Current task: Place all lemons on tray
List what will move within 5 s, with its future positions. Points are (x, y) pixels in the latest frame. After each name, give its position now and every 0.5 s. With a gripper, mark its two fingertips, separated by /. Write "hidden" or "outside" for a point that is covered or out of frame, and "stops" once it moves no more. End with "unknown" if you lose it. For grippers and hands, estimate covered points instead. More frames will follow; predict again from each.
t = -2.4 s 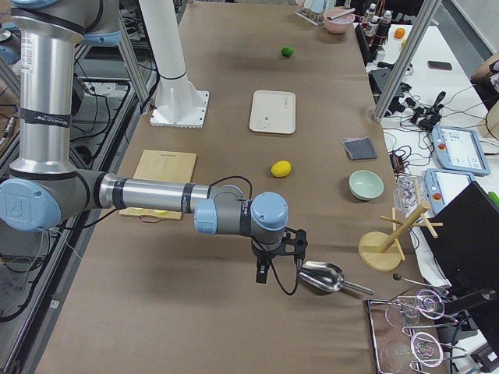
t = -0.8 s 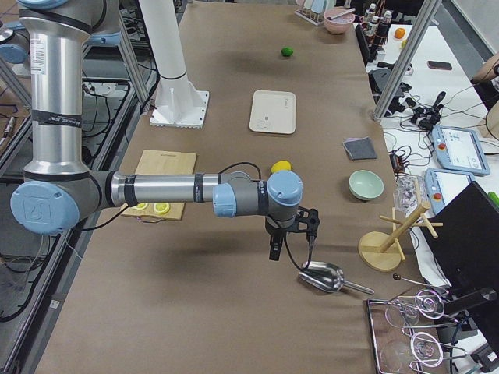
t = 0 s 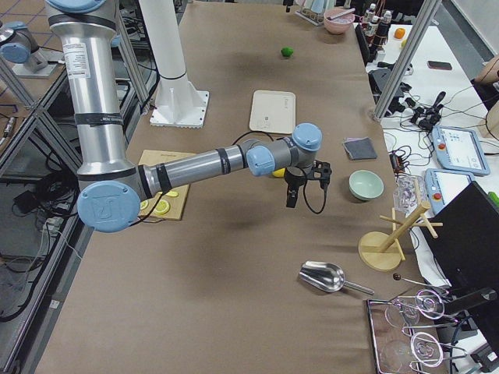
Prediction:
yellow lemon: (281, 168) (281, 168) (281, 168) (280, 169) (280, 169) (279, 169) (281, 160) (284, 140) (287, 125) (285, 121) (284, 117)
green lime: (287, 52) (287, 52) (287, 52) (287, 52) (287, 52) (287, 52) (287, 51) (287, 49) (288, 46) (290, 37) (291, 29)
robot's left gripper: (285, 8)/(288, 14) (285, 22)/(288, 29) (287, 35)/(289, 42) (289, 42)/(290, 50) (289, 45)/(290, 53) (288, 48)/(289, 55) (287, 52)/(288, 57) (286, 52)/(286, 56) (289, 46)/(289, 50) (291, 37)/(292, 40) (291, 29)/(292, 33)
robot's right gripper: (291, 186)/(289, 207) (292, 164)/(291, 182) (289, 155)/(291, 172) (284, 157)/(286, 172) (281, 160)/(283, 176) (280, 163)/(282, 177) (280, 163)/(282, 174) (285, 138)/(288, 150) (286, 115)/(290, 126) (285, 106)/(290, 117) (282, 110)/(288, 121)

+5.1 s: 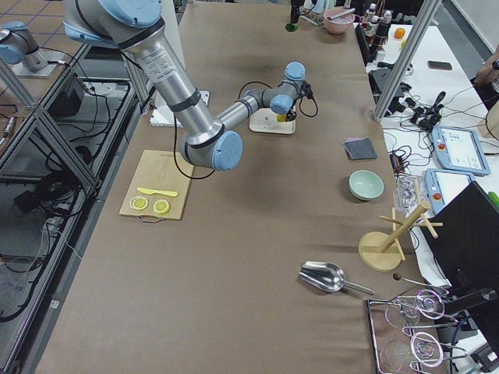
green lime: (292, 26) (296, 27) (293, 39) (289, 53) (281, 71) (278, 84) (278, 92) stops
robot's left gripper: (292, 28)/(293, 32) (296, 28)/(297, 32) (297, 35)/(298, 39) (288, 54)/(290, 59) (278, 72)/(280, 77) (276, 86)/(278, 92) (278, 92)/(280, 98) (281, 83)/(285, 93) (299, 52)/(301, 61) (300, 22)/(300, 30) (289, 5)/(289, 13)
robot's right gripper: (281, 110)/(287, 121) (283, 106)/(291, 120) (294, 107)/(302, 123) (301, 128)/(311, 146) (292, 140)/(300, 160) (278, 161)/(283, 183) (276, 197)/(275, 220) (272, 226)/(269, 252) (272, 238)/(267, 265) (276, 239)/(272, 267) (278, 238)/(274, 266)

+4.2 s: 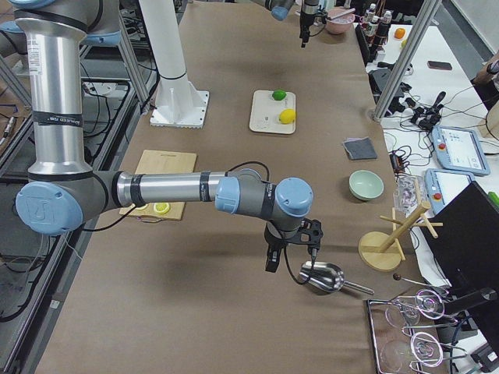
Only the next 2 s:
robot's left gripper: (301, 42)/(303, 51) (298, 15)/(298, 23) (284, 1)/(284, 9) outside outside

